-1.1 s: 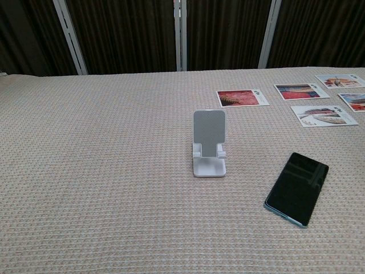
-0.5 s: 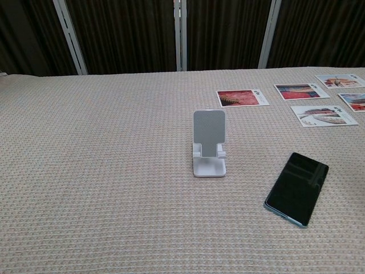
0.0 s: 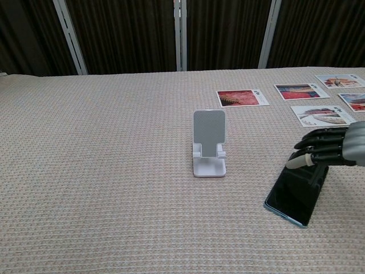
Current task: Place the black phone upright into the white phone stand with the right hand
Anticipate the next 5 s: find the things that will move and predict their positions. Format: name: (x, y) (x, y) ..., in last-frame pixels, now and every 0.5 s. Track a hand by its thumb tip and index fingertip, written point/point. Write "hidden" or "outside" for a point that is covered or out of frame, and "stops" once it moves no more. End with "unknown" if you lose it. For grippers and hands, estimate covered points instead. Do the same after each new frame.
black phone: (297, 189) (297, 189) (297, 189) (309, 166) (291, 101) (239, 71) (219, 94) (215, 105) (211, 110) (206, 113) (204, 114)
right robot hand: (364, 197)/(287, 166) (337, 215)/(258, 186) (334, 211)/(261, 186) (329, 189)/(278, 172) (308, 127)/(262, 114) (257, 103)/(205, 98) (239, 120)/(190, 124) (235, 130)/(189, 135) (231, 136)/(185, 141) (229, 140)/(180, 144) (236, 139)/(172, 140)

